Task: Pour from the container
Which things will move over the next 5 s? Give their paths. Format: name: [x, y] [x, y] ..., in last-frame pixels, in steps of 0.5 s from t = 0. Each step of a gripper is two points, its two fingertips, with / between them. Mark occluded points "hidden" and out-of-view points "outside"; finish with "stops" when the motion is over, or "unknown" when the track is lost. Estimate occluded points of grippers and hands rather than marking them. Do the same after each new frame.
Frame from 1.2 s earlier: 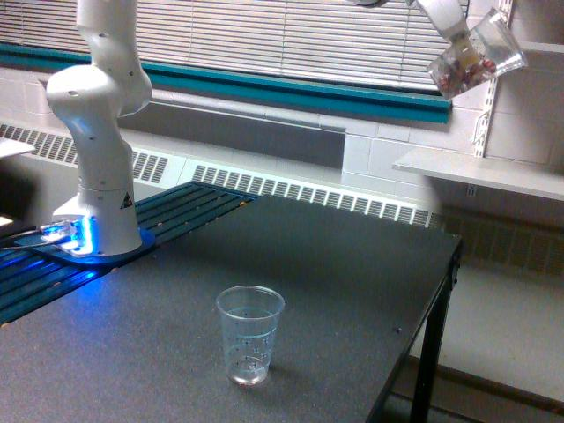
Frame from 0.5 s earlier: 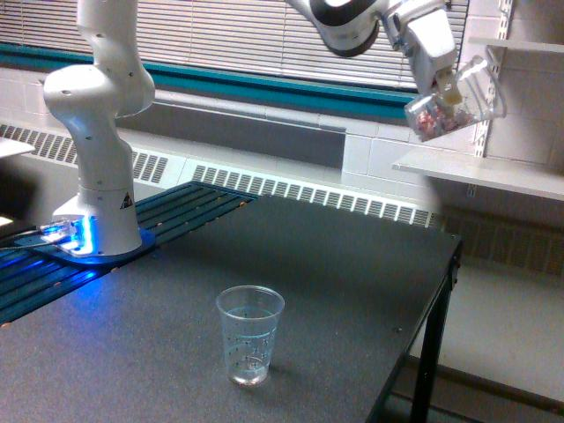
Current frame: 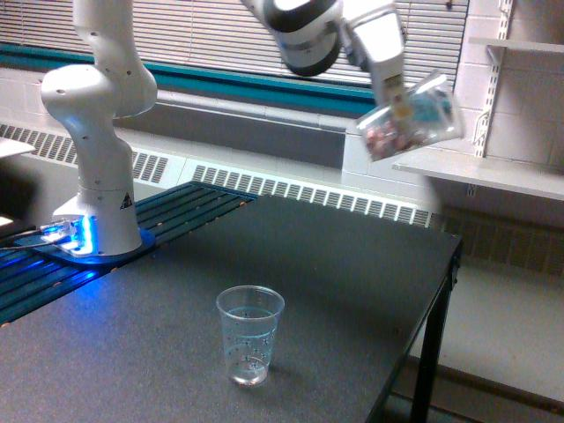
clear plastic container: [412, 119] [347, 150] [278, 179] [221, 201] [195, 213] [189, 224] [188, 234] [202, 235] stops
red and white candies: [391, 138] [327, 168] [257, 195] [198, 216] [171, 226] [167, 235] [168, 243] [184, 243] [185, 243] [203, 255] [241, 300]
clear cup with blue markings: [249, 334] [249, 334] [249, 334] [249, 334] [249, 334] [249, 334] [249, 334] [249, 334] [249, 334] [252, 333] [261, 331]
gripper: [408, 130]/[408, 132] [350, 161]/[350, 163] [283, 184]/[284, 186] [210, 214]/[212, 215] [189, 221]/[191, 223] [185, 230]/[187, 231] [188, 240]/[190, 241] [203, 240]/[203, 242] stops

